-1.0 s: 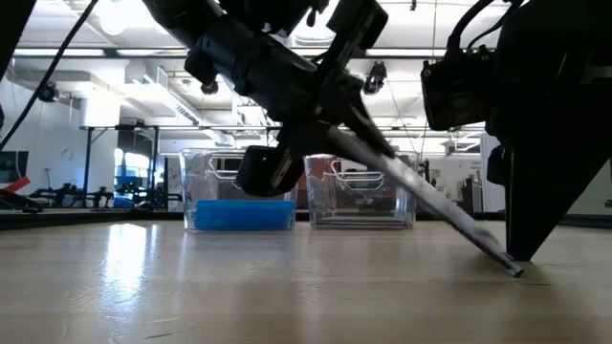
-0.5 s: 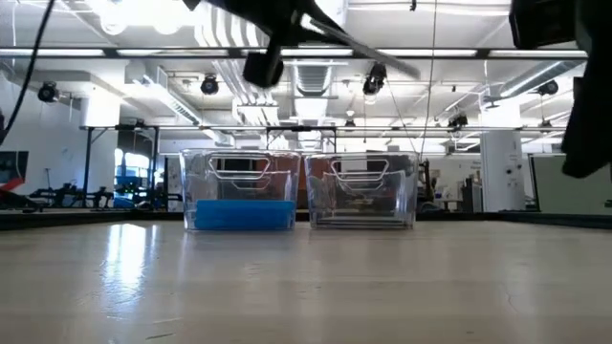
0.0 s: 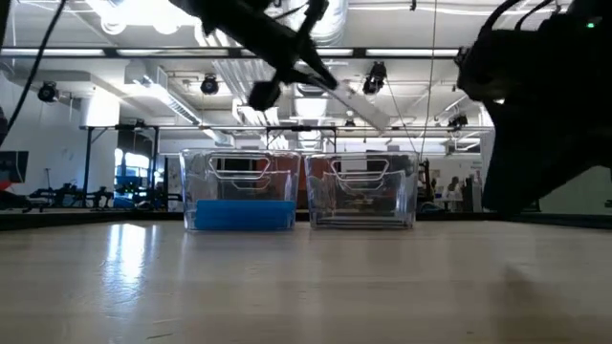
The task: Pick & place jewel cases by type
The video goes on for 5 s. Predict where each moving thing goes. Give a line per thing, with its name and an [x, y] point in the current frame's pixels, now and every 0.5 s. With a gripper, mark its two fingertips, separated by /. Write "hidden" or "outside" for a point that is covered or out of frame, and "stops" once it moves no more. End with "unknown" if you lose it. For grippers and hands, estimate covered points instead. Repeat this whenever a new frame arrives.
clear jewel case: [351, 98] [352, 139] [356, 184] [361, 214] stops
robot's left gripper: [330, 83]/[330, 83] [335, 154]/[335, 154] [321, 130]/[327, 127] [282, 87]/[289, 84] outside outside [166, 44]/[161, 32] [155, 109]/[152, 98] [166, 96]/[164, 86] [167, 105]/[166, 95] [167, 105]/[166, 95]
robot's right gripper: [481, 208]/[494, 213] [489, 156]/[504, 164] [503, 173]/[516, 180] [508, 177]/[520, 182] [464, 39]/[465, 55] outside/[510, 4] [510, 39]/[505, 53] [537, 125]/[540, 139] [556, 158]/[558, 172] [529, 163]/[534, 175] [530, 163]/[534, 176]

